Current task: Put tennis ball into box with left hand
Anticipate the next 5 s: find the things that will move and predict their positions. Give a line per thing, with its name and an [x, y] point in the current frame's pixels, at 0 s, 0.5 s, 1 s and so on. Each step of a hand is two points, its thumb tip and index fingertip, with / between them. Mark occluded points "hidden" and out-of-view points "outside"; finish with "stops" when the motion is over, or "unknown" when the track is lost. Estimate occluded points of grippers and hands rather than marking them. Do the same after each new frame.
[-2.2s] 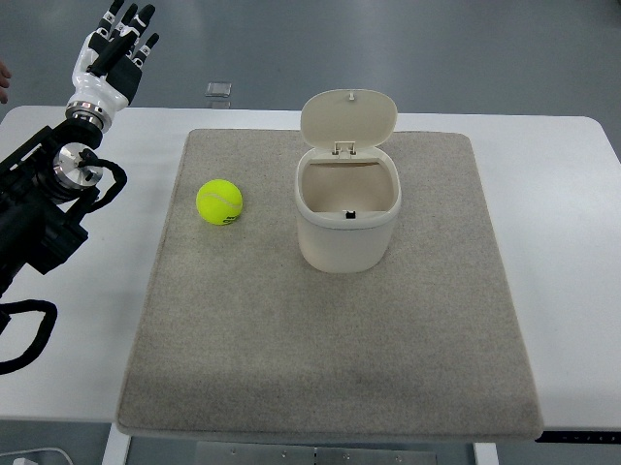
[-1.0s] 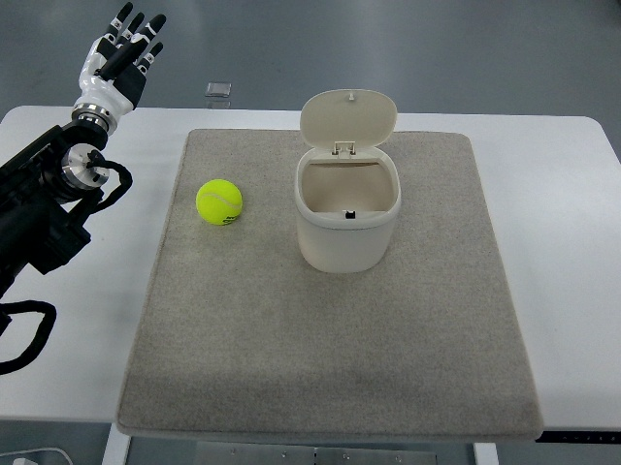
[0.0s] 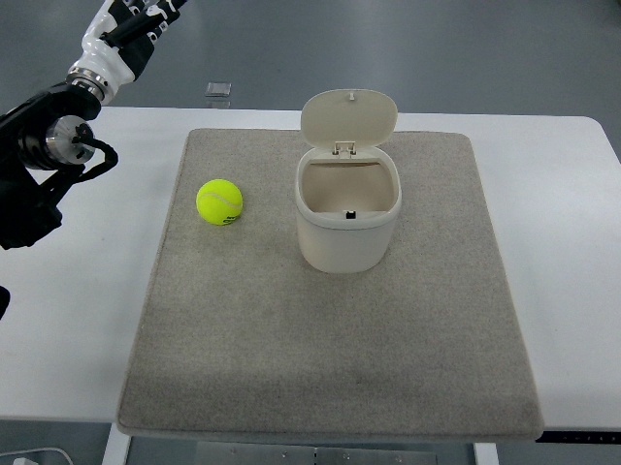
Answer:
black and white robot left hand: [186, 0]/[155, 0] [205, 74]/[186, 46] [220, 139]/[210, 89] [224, 166]/[216, 114] [223, 185]/[220, 130] [221, 202]/[223, 146] [228, 205]/[230, 146] [230, 217]/[231, 157] [231, 222]/[232, 163] [233, 223]/[234, 164] [238, 223]/[238, 164]

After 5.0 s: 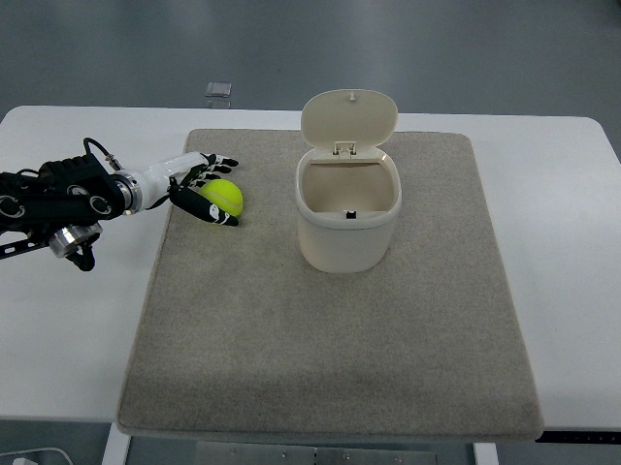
yellow tennis ball: [219, 202] [219, 203] [195, 219] [179, 222] [181, 222] [182, 222] [182, 222] [182, 222] [182, 226] [184, 229] [199, 127]
black and white robot left hand: [238, 223]/[238, 164] [240, 223]/[241, 168] [235, 205]/[240, 196] [236, 198]/[231, 134] [207, 214]/[208, 148] [192, 230]/[193, 168] [190, 239]/[194, 179] [191, 242]/[196, 186] [193, 246]/[199, 196] [199, 242]/[204, 209] [210, 144]/[214, 117]

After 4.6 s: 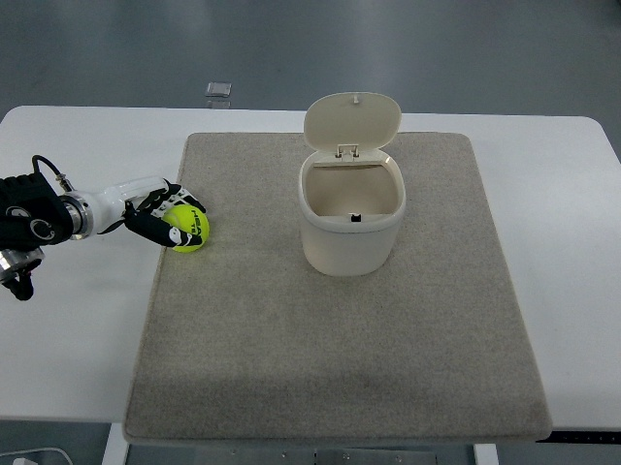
yellow tennis ball: [184, 229] [202, 104] [227, 8] [294, 58] [360, 109] [368, 141] [353, 145] [345, 147] [341, 178] [334, 214] [334, 216]
black and white robot left hand: [201, 240]/[205, 211] [212, 123]/[216, 96] [233, 33]/[238, 7] [301, 80]/[314, 47] [369, 127]/[390, 87] [379, 157]/[401, 117] [364, 161]/[383, 122] [357, 162]/[374, 124] [365, 163]/[388, 102] [373, 164]/[404, 76] outside

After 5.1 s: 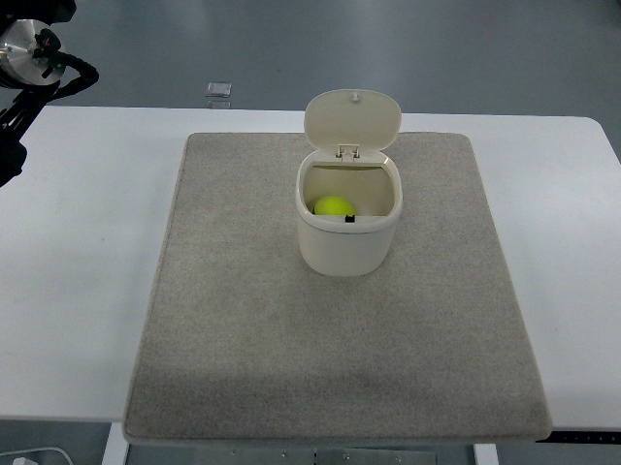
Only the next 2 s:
black and white robot left hand: outside [102, 0]/[64, 0] [122, 5]/[90, 0] [142, 10]/[116, 1] [163, 14]/[142, 1]

